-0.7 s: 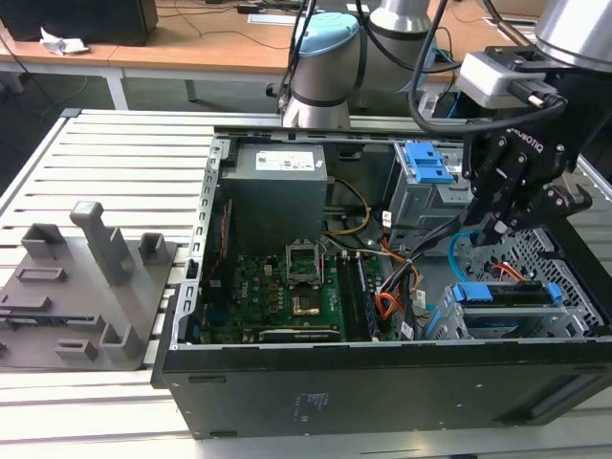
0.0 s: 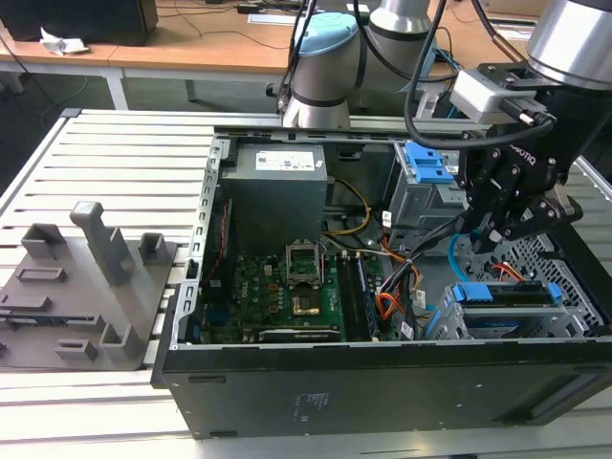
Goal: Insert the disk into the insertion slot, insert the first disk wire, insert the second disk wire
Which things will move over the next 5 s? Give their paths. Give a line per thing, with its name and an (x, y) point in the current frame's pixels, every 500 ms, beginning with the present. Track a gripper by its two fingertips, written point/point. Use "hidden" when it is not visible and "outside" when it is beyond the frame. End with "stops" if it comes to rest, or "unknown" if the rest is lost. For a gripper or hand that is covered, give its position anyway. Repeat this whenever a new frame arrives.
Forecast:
gripper: (468, 231)/(483, 248) (472, 236)/(479, 244) (472, 236)/(479, 244) (474, 242)/(485, 254) (478, 249)/(484, 255) (480, 251)/(484, 256) (484, 260)/(487, 264) (483, 259)/(487, 264) (482, 259)/(485, 264) (481, 259)/(484, 264) (490, 258)/(492, 263)

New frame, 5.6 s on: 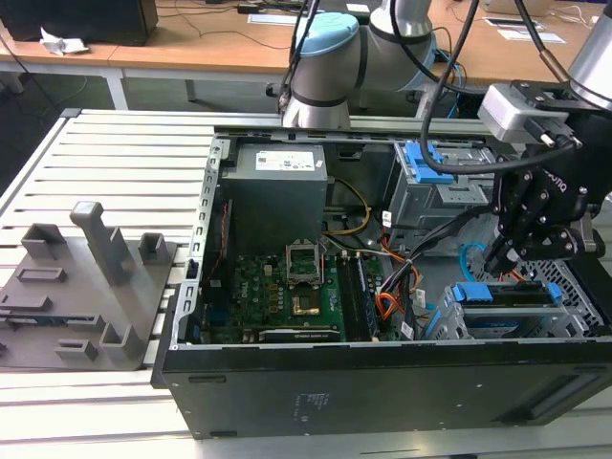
blue SATA cable: (470, 258) (471, 259) (473, 260) (475, 261) (478, 261) (480, 262) (483, 262) stops
gripper: (498, 261)/(500, 265) (500, 264)/(503, 269) (501, 267)/(504, 272) (506, 270)/(509, 275) (510, 275)/(513, 280) (512, 279)/(515, 283) (513, 282)/(516, 286) (512, 283)/(515, 289) (515, 275)/(521, 285) (527, 256)/(532, 263) (538, 245)/(538, 245)

